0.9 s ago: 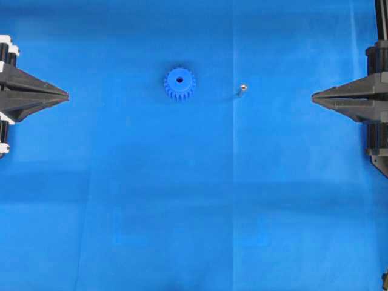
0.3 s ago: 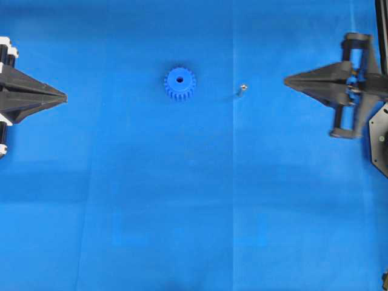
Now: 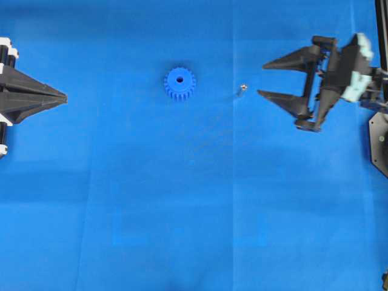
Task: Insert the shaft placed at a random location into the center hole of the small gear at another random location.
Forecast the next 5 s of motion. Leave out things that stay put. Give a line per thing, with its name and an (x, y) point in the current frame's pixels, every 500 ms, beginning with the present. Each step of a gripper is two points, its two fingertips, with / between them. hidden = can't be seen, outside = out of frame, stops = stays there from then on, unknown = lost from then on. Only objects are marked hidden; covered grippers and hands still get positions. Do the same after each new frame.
small metal shaft: (242, 90) (242, 90) (242, 90) (244, 85) (246, 79) (234, 74) (202, 69) (176, 65) stops
robot's right gripper: (261, 94)/(267, 66) (242, 94)/(251, 71) (241, 93)/(248, 77) (242, 90)/(243, 87) (244, 79)/(245, 76) (243, 76)/(244, 73) (202, 70)/(203, 67) (172, 66)/(173, 63) (172, 70)/(173, 67) stops

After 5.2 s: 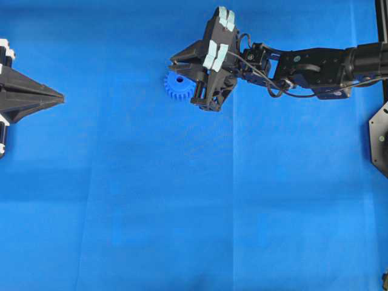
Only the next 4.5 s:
small metal shaft: (175, 65) (175, 74) (175, 77) (176, 75) (177, 74) (179, 76) (180, 79) stops
robot's right gripper: (172, 66)/(173, 63) (170, 76)/(172, 73) (173, 79)/(174, 76) (172, 76)/(173, 73) (174, 75)/(175, 71) (175, 77)/(177, 74) (177, 82)/(178, 79) (176, 83)/(178, 79) (170, 93)/(181, 63) unknown

